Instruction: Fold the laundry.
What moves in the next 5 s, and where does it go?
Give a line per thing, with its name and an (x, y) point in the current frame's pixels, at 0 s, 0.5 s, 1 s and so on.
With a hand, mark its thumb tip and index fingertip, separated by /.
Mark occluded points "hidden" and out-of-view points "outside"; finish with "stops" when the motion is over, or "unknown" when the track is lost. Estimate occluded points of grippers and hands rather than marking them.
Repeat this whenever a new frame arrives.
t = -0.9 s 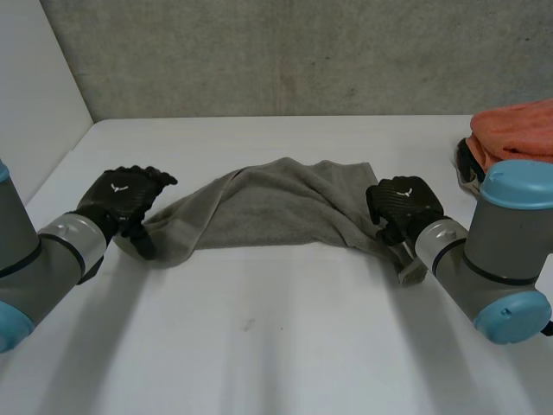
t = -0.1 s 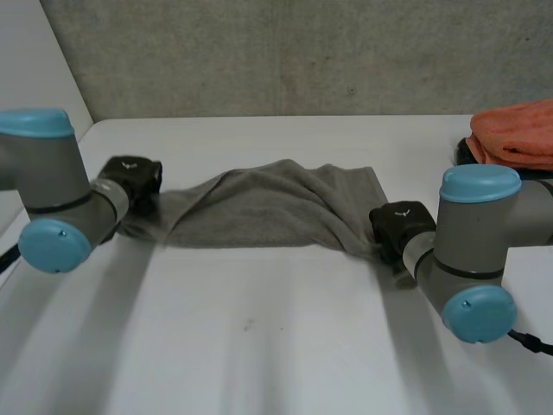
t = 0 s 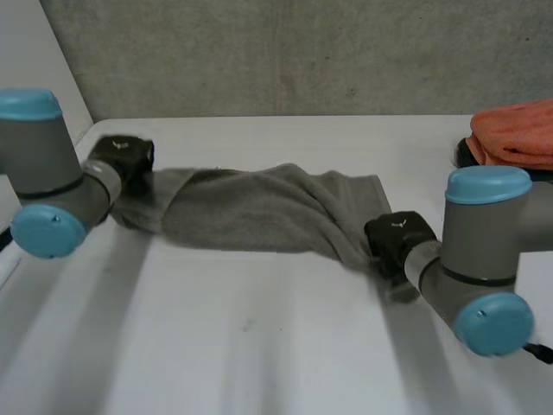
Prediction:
gray towel: (266, 214) (265, 245) (251, 190) (223, 82) (238, 127) (255, 185) (255, 185) (250, 184) (286, 163) (276, 179) (268, 151)
left robot hand: (143, 192)/(151, 172) (142, 104)/(153, 81) (119, 37)/(142, 29) (95, 27)/(113, 24) (117, 146)/(135, 112) (152, 236)/(173, 180) (166, 238)/(183, 194) (175, 247)/(193, 200) (179, 233)/(187, 200) (136, 188)/(145, 162) (107, 129)/(116, 108)
right robot hand: (382, 273)/(373, 256) (384, 264)/(349, 185) (317, 238)/(312, 171) (379, 77)/(376, 49) (376, 144)/(368, 108) (381, 231)/(368, 180) (387, 216)/(378, 186) (385, 184)/(378, 166) (380, 94)/(376, 73) (406, 111)/(395, 87) (417, 95)/(406, 70)

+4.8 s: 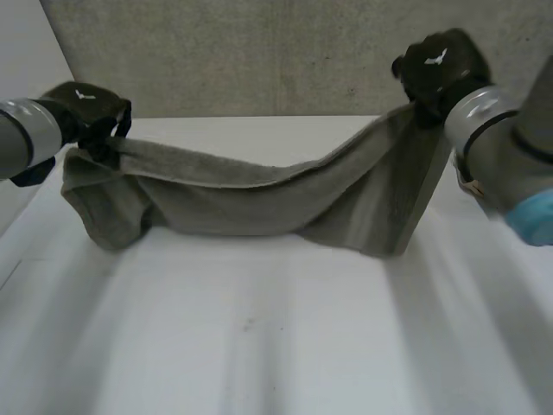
gray towel: (270, 188) (265, 95) (256, 106) (245, 188) (252, 185) (256, 182) (256, 182) (262, 191) (263, 203) (256, 213) (250, 222)
left robot hand: (110, 162)/(120, 139) (103, 79)/(109, 61) (105, 118)/(111, 99) (112, 238)/(123, 214) (131, 251)/(147, 222) (144, 217)/(158, 191) (151, 198)/(163, 177) (124, 224)/(138, 208) (113, 229)/(131, 204) (125, 204)/(148, 163) (137, 180)/(164, 122)
right robot hand: (422, 121)/(406, 95) (409, 56)/(407, 33) (397, 99)/(394, 75) (385, 214)/(372, 186) (386, 217)/(373, 188) (384, 220)/(371, 192) (386, 220)/(372, 192) (415, 235)/(393, 206) (423, 229)/(400, 192) (405, 202)/(391, 154) (388, 175)/(382, 116)

